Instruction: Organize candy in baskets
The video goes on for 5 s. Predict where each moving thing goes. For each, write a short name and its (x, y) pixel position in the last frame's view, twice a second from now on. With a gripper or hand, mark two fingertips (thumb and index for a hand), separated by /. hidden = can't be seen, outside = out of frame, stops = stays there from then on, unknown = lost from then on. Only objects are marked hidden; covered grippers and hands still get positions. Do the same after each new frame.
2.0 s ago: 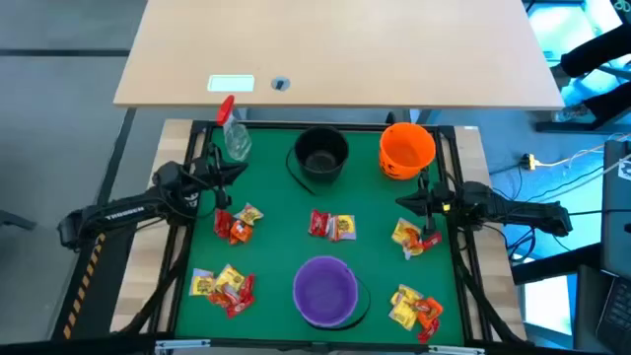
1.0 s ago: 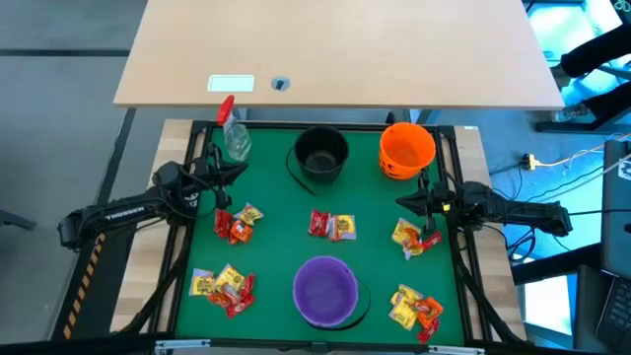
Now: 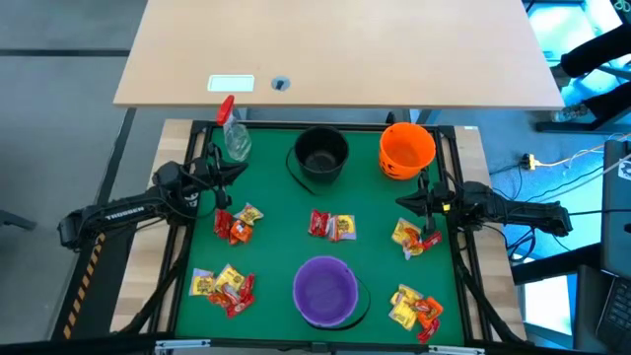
hand on the right: outside outside outside outside outside outside outside (39, 39)/(39, 47) (77, 22)/(77, 29) outside outside
robot's left gripper: (248, 166)/(248, 166) (247, 164)/(247, 164) (252, 166)/(252, 168) (256, 172)/(256, 174) (260, 185)/(261, 187) (253, 197)/(254, 200) (237, 206)/(241, 211) (222, 211)/(229, 215) (220, 217)/(228, 221) (223, 218)/(230, 222) (226, 220)/(227, 220)

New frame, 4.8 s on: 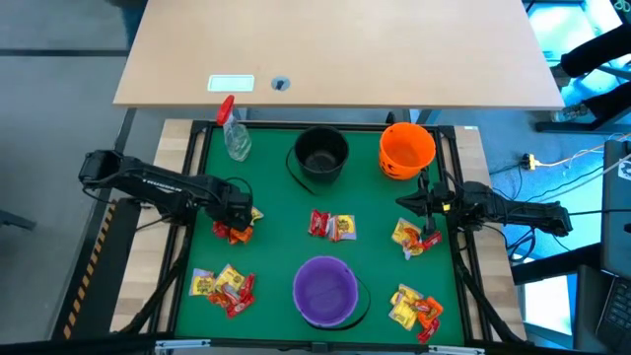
red candy packet: (223, 227) (224, 218) (276, 164) (302, 150) (323, 144) (324, 163) stops
wooden desk: (337, 44) (337, 44) (337, 44) (337, 44) (337, 44) (337, 44) (337, 44) (337, 44) (337, 44) (343, 36) (352, 24)
robot's left gripper: (225, 219)/(227, 220) (233, 207)/(233, 207) (279, 162)/(279, 162) (316, 137)/(316, 137) (320, 136)/(323, 143) (310, 132)/(315, 142) (289, 162)/(294, 171) (266, 189)/(272, 198) (250, 207)/(257, 216) (237, 222)/(242, 232) (230, 222)/(236, 230)

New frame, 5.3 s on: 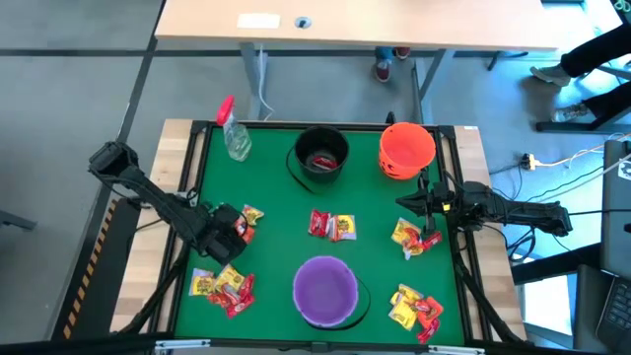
orange candy packet: (245, 231) (251, 234) (253, 234) (253, 233) (254, 231) (263, 234) (288, 218) (306, 210) (314, 217) (323, 224) (326, 219)
wooden desk: (355, 18) (352, 15) (352, 15) (352, 15) (343, 14) (311, 14) (255, 15) (213, 18) (181, 23) (149, 27) (119, 32)
robot's left gripper: (229, 221)/(236, 229) (238, 222)/(244, 230) (257, 233)/(258, 243) (253, 231)/(253, 241) (252, 232)/(252, 242) (261, 241)/(261, 241) (288, 223)/(288, 223) (317, 198)/(317, 198) (321, 218)/(321, 218) (319, 228)/(319, 228) (322, 217)/(322, 217)
robot's right gripper: (396, 202)/(396, 201) (396, 202)/(396, 201) (396, 202)/(396, 201) (396, 202)/(396, 201) (396, 202)/(396, 201) (396, 202)/(396, 201) (396, 202)/(396, 201) (396, 202)/(396, 201) (396, 201)/(396, 201) (412, 186)/(412, 186) (398, 182)/(398, 181)

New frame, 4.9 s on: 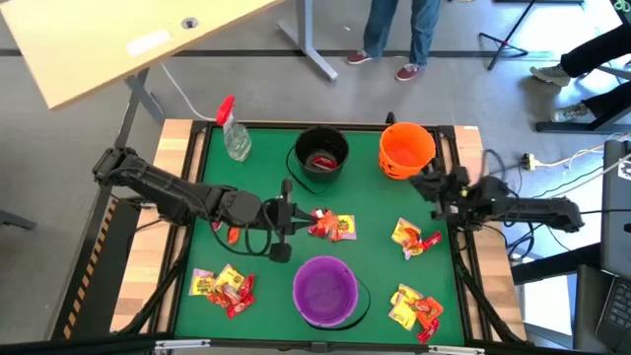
orange candy packet: (325, 223) (327, 201) (322, 198) (321, 201) (319, 203) (318, 207) (316, 209) (319, 200) (338, 168) (366, 162) (393, 157)
wooden desk: (123, 32) (103, 35) (98, 37) stops
hand on the right: outside outside (315, 87)/(319, 94) (284, 60)/(286, 67) (252, 33)/(253, 41) (223, 10)/(222, 18) outside (116, 99)/(120, 111) (55, 122)/(58, 151) outside outside
robot's left gripper: (320, 221)/(320, 221) (322, 203)/(322, 203) (318, 202)/(318, 202) (316, 203)/(316, 203) (317, 205)/(317, 205) (316, 209)/(316, 209) (315, 209)/(315, 212) (308, 199)/(309, 211) (278, 196)/(281, 207) (265, 199)/(270, 208) (271, 207)/(275, 216)
robot's right gripper: (407, 180)/(406, 179) (351, 204)/(351, 203) (340, 230)/(339, 226) (330, 222)/(331, 198) (321, 218)/(323, 200) (321, 212)/(322, 204) (320, 212)/(320, 211) (322, 205)/(322, 205) (344, 165)/(345, 164) (361, 158)/(362, 157) (402, 134)/(403, 133)

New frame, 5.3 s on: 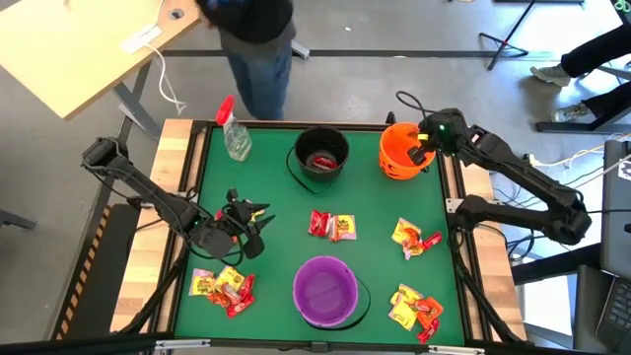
yellow candy packet: (250, 210) (250, 210) (250, 210) (250, 210) (250, 210) (251, 210) (251, 210) (252, 207) (261, 208) (288, 241) (315, 278)
wooden desk: (98, 37) (98, 37) (92, 39) (85, 42) (77, 45) (70, 52) (66, 59) (60, 76) (55, 105) (52, 142) (53, 161)
hand on the right: outside outside outside outside outside outside outside outside (90, 16)/(89, 27) (95, 24)/(93, 37) (94, 52)/(94, 66)
robot's left gripper: (271, 207)/(275, 216) (271, 205)/(276, 214) (272, 205)/(276, 215) (272, 207)/(277, 216) (264, 221)/(267, 230) (249, 213)/(254, 221) (245, 213)/(249, 222) (246, 212)/(249, 221) (253, 216)/(253, 217) (281, 244)/(281, 244) (308, 291)/(308, 291)
robot's right gripper: (420, 134)/(421, 133) (415, 142)/(424, 136) (395, 138)/(399, 129) (395, 164)/(391, 150) (362, 212)/(358, 195) (347, 259)/(341, 241) (337, 267)/(332, 249) (336, 267)/(331, 250) (336, 267)/(331, 249) (335, 264)/(331, 247) (334, 260)/(331, 242)

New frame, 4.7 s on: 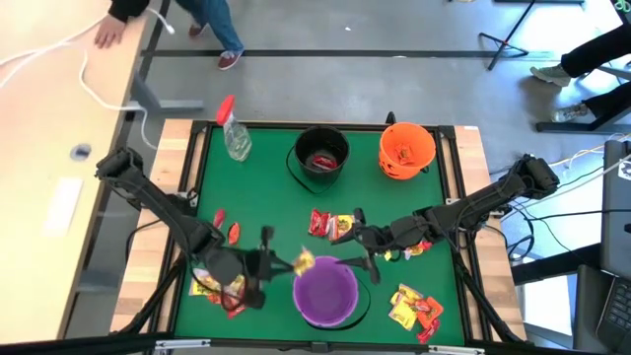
yellow candy packet: (303, 261) (322, 290) (321, 294) stops
wooden desk: (51, 158) (54, 163) (54, 172) (53, 186) (48, 206) (44, 235) (40, 267) (37, 288) hidden hidden hidden
hand on the right: (99, 30)/(96, 43) (91, 67)/(93, 81) (105, 57)/(110, 71) (107, 66)/(113, 80) (87, 103)/(96, 116) (63, 152)/(71, 167) (41, 216)/(49, 233) (28, 260)/(36, 280) outside outside outside
robot's left gripper: (296, 272)/(296, 272) (313, 295)/(313, 296) (312, 282)/(308, 293) (285, 251)/(284, 262) (281, 249)/(282, 260) (283, 245)/(284, 256) (283, 247)/(284, 257) (283, 247)/(284, 257) (286, 250)/(286, 261) stops
robot's right gripper: (334, 261)/(331, 244) (333, 257)/(331, 239) (349, 251)/(347, 233) (383, 251)/(382, 237) (402, 244)/(407, 232) (412, 243)/(419, 231) (413, 243)/(420, 232) (416, 238)/(417, 237) (411, 232)/(411, 232) (414, 241)/(417, 236) (411, 247)/(419, 236)

